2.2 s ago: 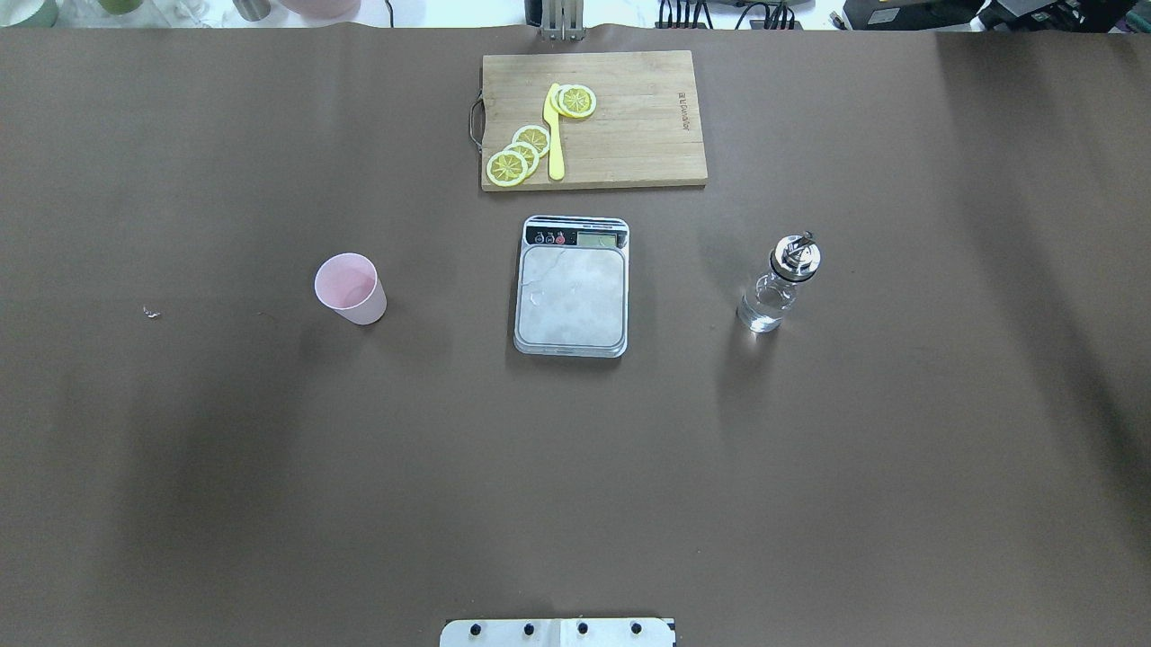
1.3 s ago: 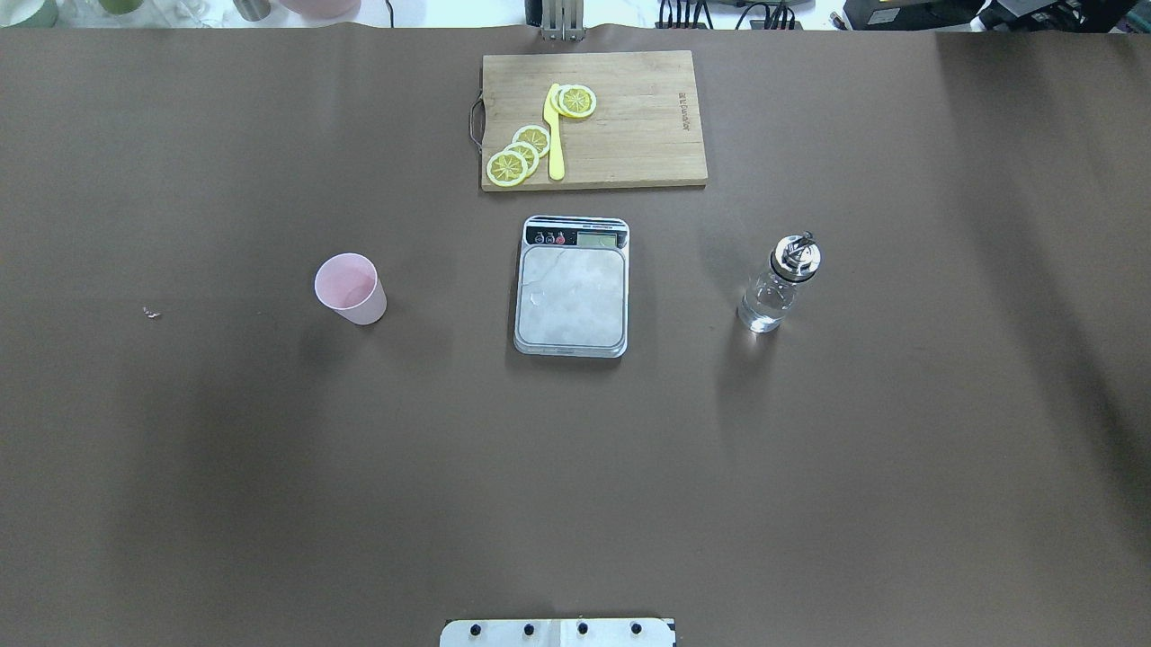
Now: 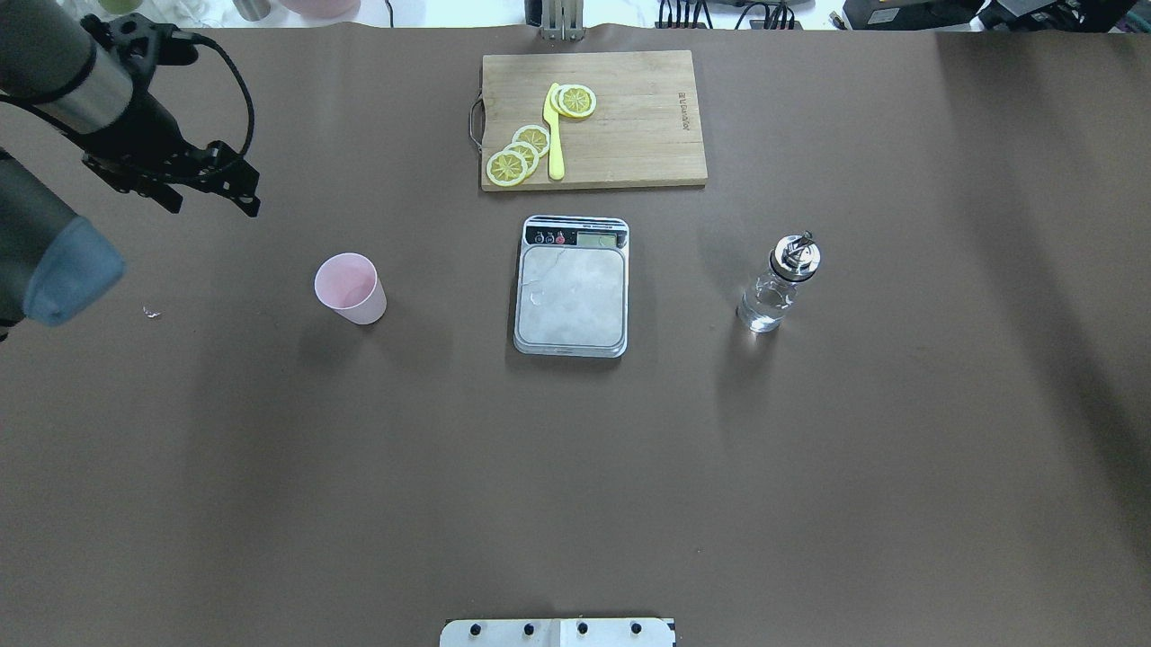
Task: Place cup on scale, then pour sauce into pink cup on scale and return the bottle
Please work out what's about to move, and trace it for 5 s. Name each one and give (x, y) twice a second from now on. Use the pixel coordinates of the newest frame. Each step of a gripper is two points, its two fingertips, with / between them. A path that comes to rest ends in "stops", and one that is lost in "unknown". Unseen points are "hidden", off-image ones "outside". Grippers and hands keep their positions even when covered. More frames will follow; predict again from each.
pink plastic cup: (351, 288) (351, 288) (351, 288) (351, 288) (351, 288) (351, 288) (353, 287) (357, 282) (385, 260) (455, 237) (522, 243)
robot's left gripper: (185, 208)/(258, 212) (247, 248)/(316, 252) (265, 255)/(320, 256) (284, 261)/(337, 260) (298, 275)/(349, 275) (304, 281)/(349, 281) (319, 286)/(340, 286) (327, 284)/(332, 284) (348, 262)/(350, 262) (418, 232)/(420, 232) (497, 247)/(499, 246)

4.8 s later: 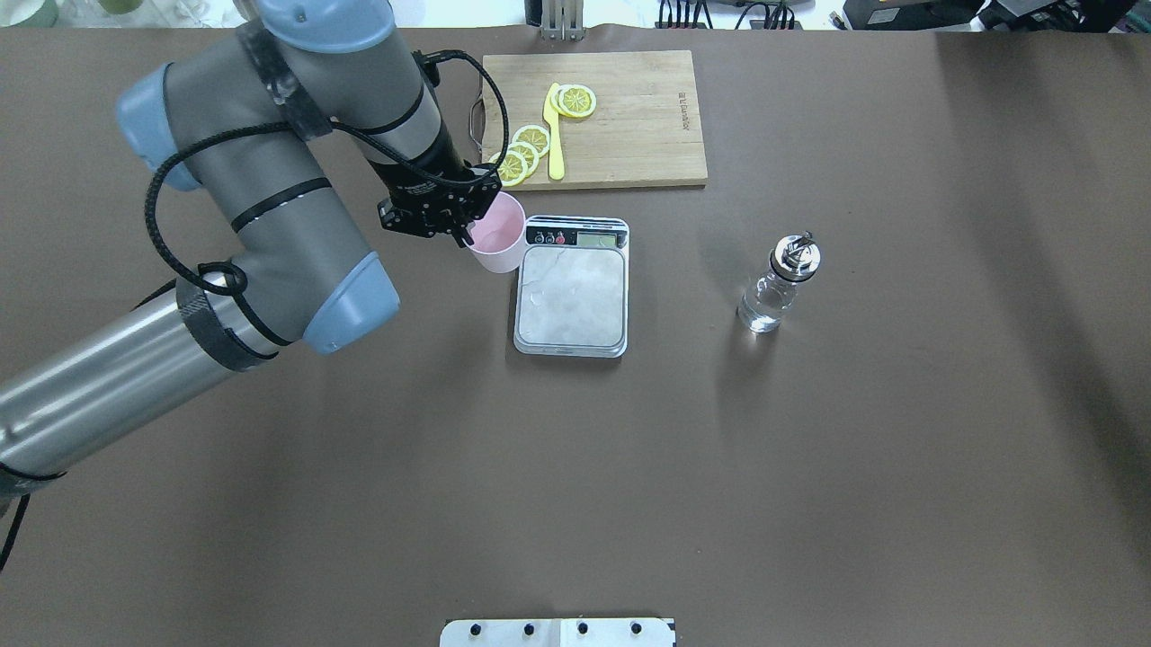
pink plastic cup: (495, 232) (551, 256) (567, 274) (575, 279) stops
robot's left gripper: (462, 238)/(464, 238) (520, 259)/(522, 258) (535, 283)/(537, 282) (542, 284)/(544, 283) (541, 285)/(543, 284) (548, 288)/(550, 287) (507, 275)/(555, 262) (428, 238)/(499, 220) (345, 214)/(417, 199) (282, 199)/(354, 191) (269, 193)/(342, 185)
robot's right gripper: outside outside outside (1125, 182)/outside (1100, 179)/outside (1049, 188)/(1104, 155) (1008, 194)/(1057, 157) (992, 197)/(1037, 155) (970, 209)/(1010, 165) (960, 227)/(994, 179) (937, 236)/(970, 190)

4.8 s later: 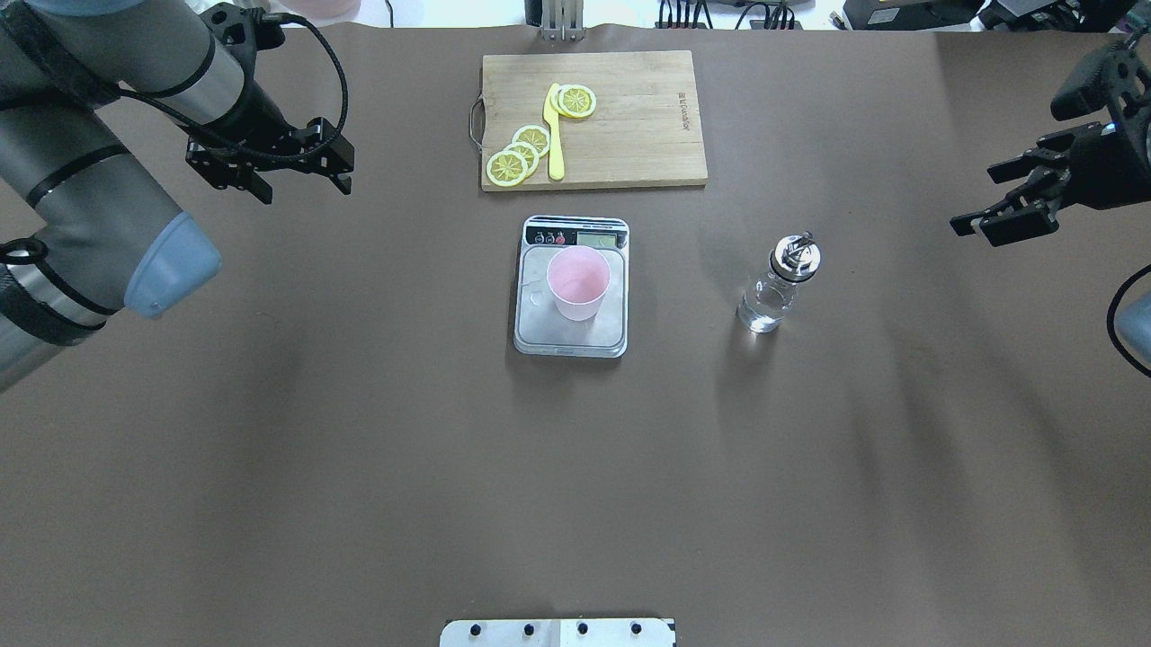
robot's left gripper: (272, 195)/(345, 187) (265, 193)/(338, 185) (224, 191)/(296, 188) (199, 184)/(271, 181) stops
robot's right gripper: (947, 230)/(982, 182) (902, 248)/(935, 205) (844, 273)/(877, 228) (817, 285)/(851, 240) (811, 302)/(844, 255) (799, 315)/(835, 265) (787, 337)/(825, 287) (780, 345)/(822, 296) (785, 332)/(831, 288) (767, 341)/(814, 298) (760, 337)/(808, 295)

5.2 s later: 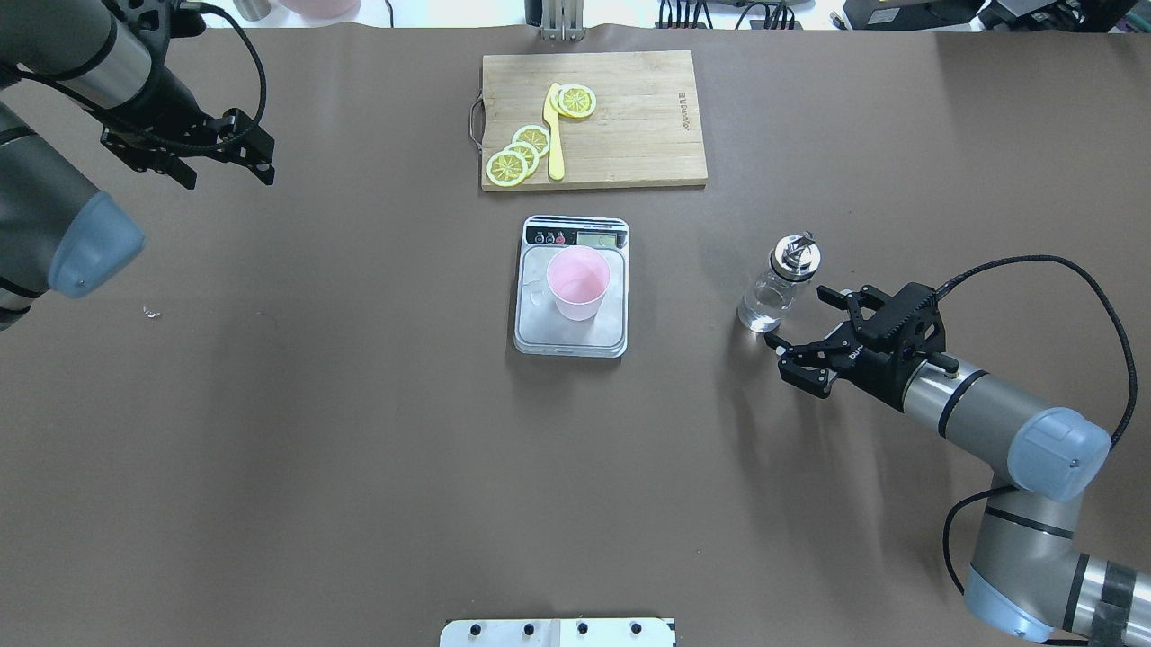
glass sauce bottle with metal spout: (777, 286) (775, 286) (775, 285) (777, 284) (777, 283) (777, 282) (777, 281) (780, 276) (783, 255) (771, 238) (749, 227)
robot's left gripper: (195, 180)/(267, 178) (195, 181)/(268, 178) (195, 182)/(267, 179) (195, 182)/(268, 180) (195, 183)/(268, 180) (195, 183)/(268, 180) (195, 183)/(268, 180) (195, 183)/(268, 180) (194, 182)/(267, 180) (170, 176)/(242, 178) (86, 163)/(156, 177)
robot's right gripper: (760, 335)/(808, 293) (746, 328)/(794, 288) (742, 323)/(791, 284) (750, 312)/(800, 274) (737, 309)/(786, 272) (733, 305)/(779, 270) (735, 291)/(774, 261) (740, 282)/(774, 256) (739, 268)/(773, 241) (746, 248)/(782, 217) (757, 235)/(791, 194)

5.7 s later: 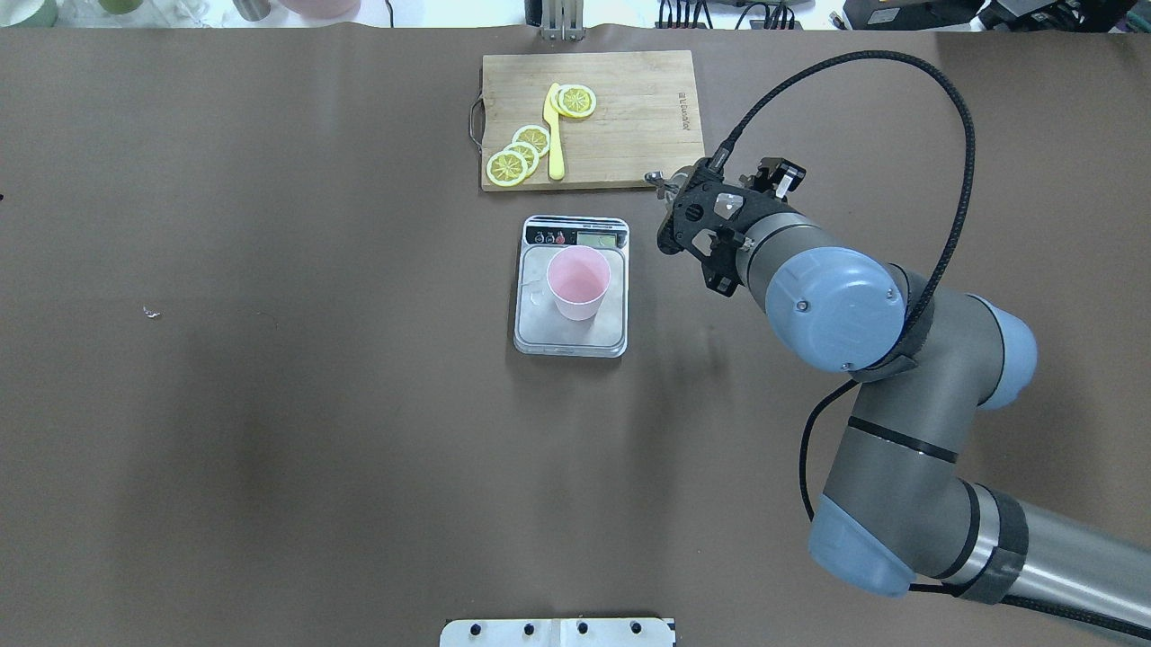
robot's right gripper: (714, 234)/(742, 187) (717, 238)/(737, 189) (731, 231)/(743, 181) (715, 230)/(725, 181) (712, 228)/(718, 180) (721, 224)/(723, 175) (722, 223)/(723, 174) (722, 222)/(721, 172) (717, 222)/(718, 172) (701, 235)/(713, 187) (699, 232)/(727, 186)

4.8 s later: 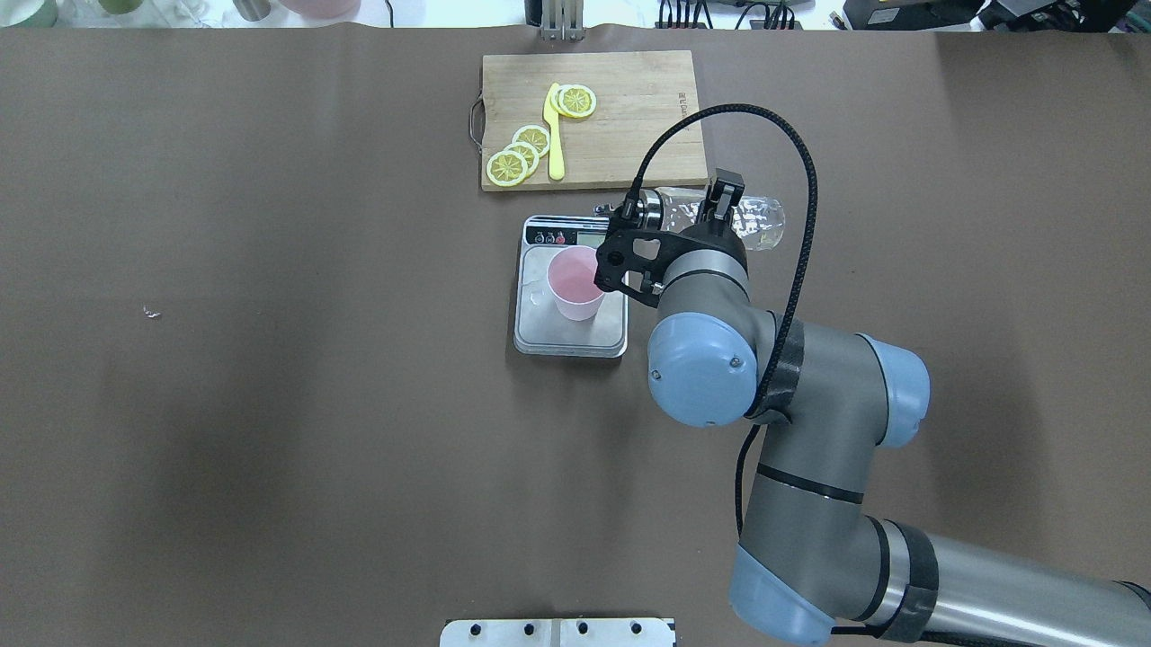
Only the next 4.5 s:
glass sauce bottle with metal spout: (705, 217) (718, 206) (742, 198) (766, 202) (779, 215) (793, 228) (794, 252) (791, 270) (788, 276) (786, 279)
robot's right gripper: (696, 235)/(715, 187) (708, 224)/(743, 182) (721, 215)/(766, 183) (733, 222)/(781, 200) (743, 238)/(785, 220) (748, 244)/(789, 226) (754, 257)/(795, 239) (751, 273)/(792, 255) (748, 280)/(788, 261) (747, 283)/(787, 265)

